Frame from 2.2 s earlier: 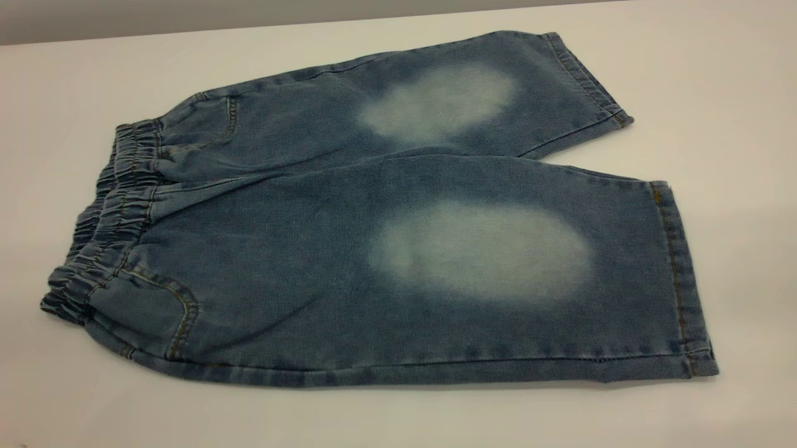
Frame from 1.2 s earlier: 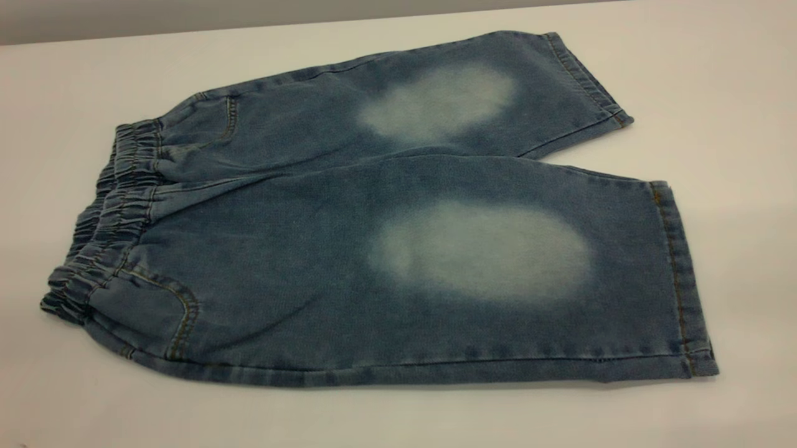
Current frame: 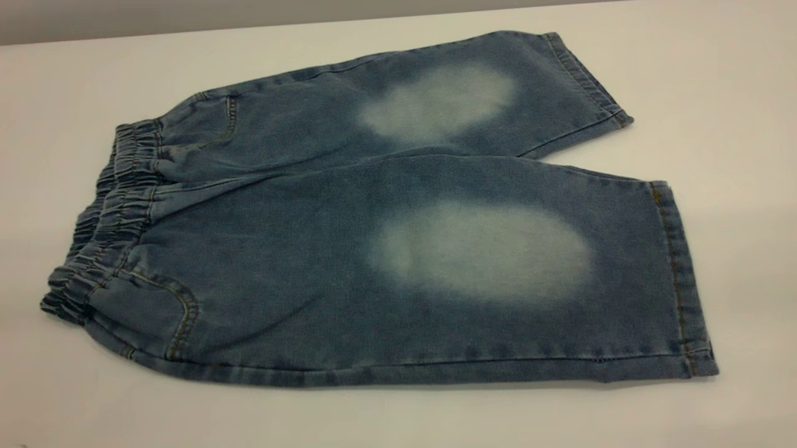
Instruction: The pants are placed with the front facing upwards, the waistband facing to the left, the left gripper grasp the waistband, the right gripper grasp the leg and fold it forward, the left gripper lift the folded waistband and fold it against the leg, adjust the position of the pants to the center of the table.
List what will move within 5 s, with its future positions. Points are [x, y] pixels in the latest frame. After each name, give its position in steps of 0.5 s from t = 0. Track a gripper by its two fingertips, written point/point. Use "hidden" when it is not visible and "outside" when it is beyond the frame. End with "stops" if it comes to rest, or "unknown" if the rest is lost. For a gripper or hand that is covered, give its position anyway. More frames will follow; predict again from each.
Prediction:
robot's left gripper: outside outside outside outside outside/[49, 291] outside/[23, 260] outside/[37, 275] [33, 322]/[79, 282] [52, 332]/[95, 292] [69, 344]/[96, 319] [85, 324]/[94, 315]
robot's right gripper: outside outside outside outside outside outside outside outside outside outside [767, 118]/outside

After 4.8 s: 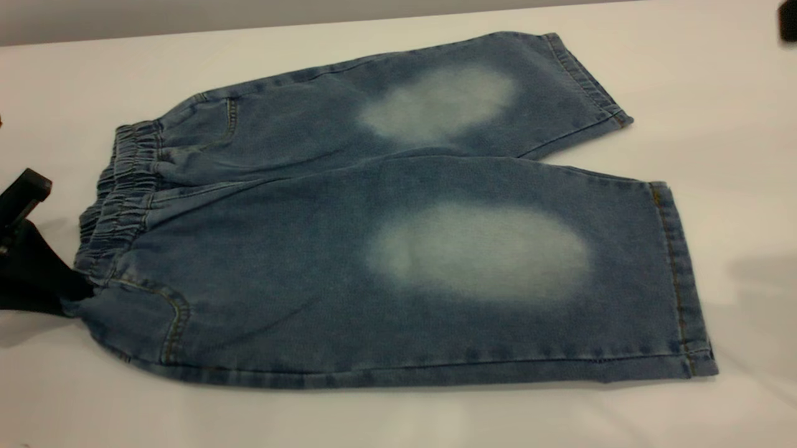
blue denim pants: [392, 221] [395, 218] [404, 217] [408, 216] [408, 215] [408, 215] [408, 215] [408, 215] [408, 215] [409, 211] [410, 204]
robot's left gripper: [77, 336]/[86, 328] [89, 295]/[97, 286] [121, 274]/[129, 265] [138, 255]/[145, 245] [139, 254]/[145, 245] [140, 251]/[147, 242] stops
robot's right gripper: [790, 59]/outside [735, 222]/[784, 245] [694, 317]/[742, 347] [679, 371]/[727, 404] [663, 372]/[709, 402] [668, 381]/[715, 412] [667, 391]/[714, 424] [658, 401]/[704, 434] [649, 410]/[693, 443] [640, 371]/[680, 399] [650, 329]/[689, 351]

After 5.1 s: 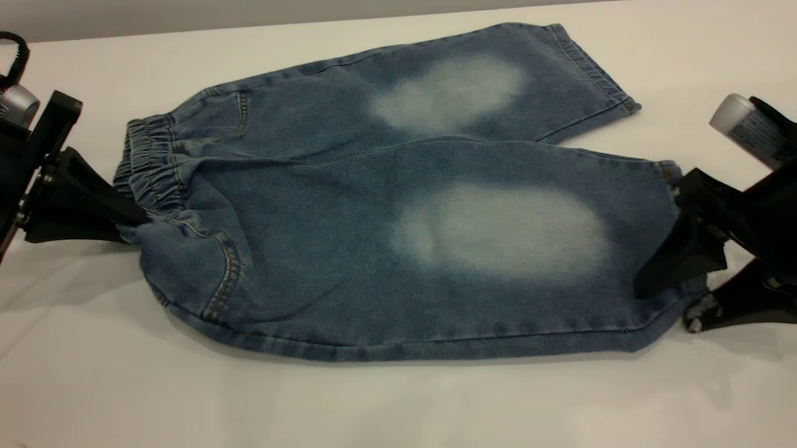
blue denim pants: [410, 203] [405, 203] [401, 193] [400, 221] [394, 229] [377, 173] [350, 151] [343, 152] [349, 149] [343, 135] [347, 139]
robot's left gripper: [144, 246]/[151, 236] [145, 245]/[151, 236] [126, 209]/[133, 200] [72, 173]/[81, 162] [35, 184]/[45, 171] [34, 136]/[43, 122] [20, 116]/[29, 102] [42, 132]/[49, 118] [83, 140]/[88, 127] [50, 137]/[54, 124] [33, 148]/[41, 126]
robot's right gripper: [642, 320]/[679, 342] [621, 291]/[638, 304] [644, 257]/[646, 257] [772, 252]/[774, 252] outside [796, 74]/outside [696, 33]/[698, 34] [651, 17]/[652, 18] [583, 19]/[584, 20] [539, 18]/[540, 19] [540, 22]/[541, 23]

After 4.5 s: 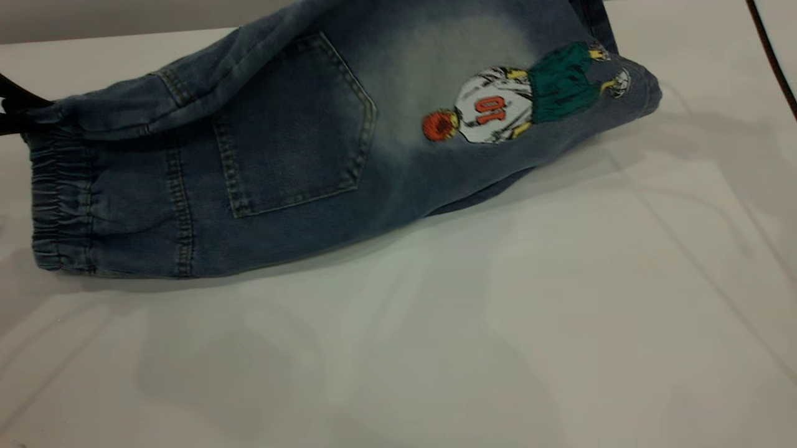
blue denim pants: [342, 134] [347, 139] [351, 143] [349, 146] [343, 150] [336, 153] stops
robot's left gripper: [51, 136]/[54, 123] [33, 147]/[41, 127] [23, 167]/[45, 109] [47, 156]/[67, 95] [60, 149]/[79, 88] [69, 149]/[91, 89] [3, 220]/[36, 161] outside/[14, 212] [3, 294]/[43, 242] [26, 278]/[60, 229] [65, 287]/[91, 238]
robot's right gripper: [540, 17]/[541, 18] [540, 23]/[541, 23] [537, 22]/[538, 23] [529, 32]/[530, 32] [516, 17]/[519, 19] outside outside outside outside outside outside

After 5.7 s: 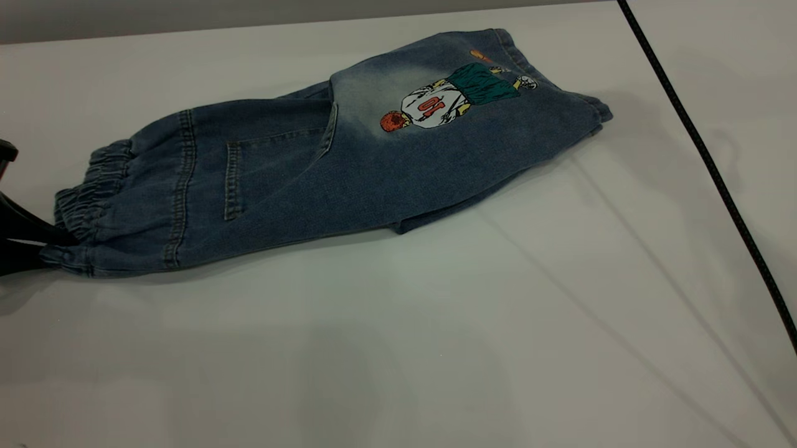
blue denim pants: [333, 154] [324, 157] [304, 160] [266, 170] [223, 189] [220, 196] [231, 188] [242, 184] [243, 189] [260, 192] [276, 198]
robot's left gripper: [64, 279]/[72, 265] [52, 263]/[57, 256] [7, 193]/[12, 187] outside outside outside outside outside outside outside outside
robot's right gripper: outside outside [241, 102]/[286, 123] [185, 196]/[234, 209] [127, 222]/[183, 232] [196, 131]/[244, 143] [282, 172]/[326, 167] [280, 184]/[323, 180] [278, 138]/[320, 137] outside outside

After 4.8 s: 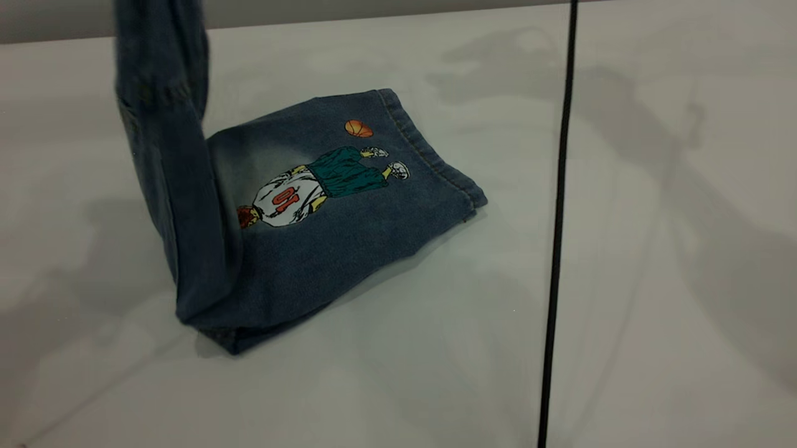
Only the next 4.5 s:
blue denim pants: [271, 194] [283, 199] [290, 201] [294, 204] [297, 205] [299, 205] [299, 205] [301, 205] [320, 195] [371, 166]
robot's left gripper: outside [283, 50]/[289, 46] [340, 59]/[346, 55] [330, 51]/[375, 22] outside outside outside outside outside outside
robot's right gripper: outside outside outside outside outside outside [233, 161]/[277, 141] [282, 211]/[322, 187] [313, 233]/[354, 210] [365, 207]/[408, 190]

